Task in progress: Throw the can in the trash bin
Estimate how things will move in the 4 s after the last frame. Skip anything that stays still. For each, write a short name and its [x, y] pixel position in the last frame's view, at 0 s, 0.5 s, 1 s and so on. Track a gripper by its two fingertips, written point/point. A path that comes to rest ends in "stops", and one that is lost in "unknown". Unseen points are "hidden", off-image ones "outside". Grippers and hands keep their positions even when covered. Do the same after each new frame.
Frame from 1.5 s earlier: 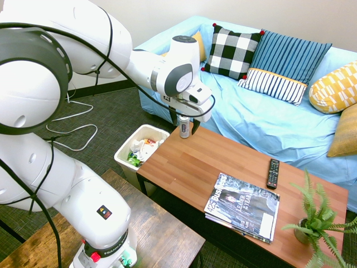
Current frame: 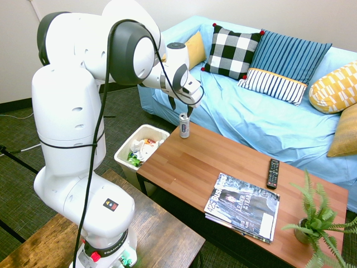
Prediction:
silver drink can: [185, 126] [185, 126] [185, 126] [185, 126] [186, 126] [173, 118] [152, 116] [140, 119] [139, 121]
gripper: [189, 116]/[176, 109] [190, 120]/[178, 113] [191, 124]/[179, 118] [191, 124]/[180, 118] [190, 124]/[181, 119] [184, 116]/[176, 112] [152, 114]/[143, 113] [142, 116]/[134, 114] [142, 117]/[133, 115]

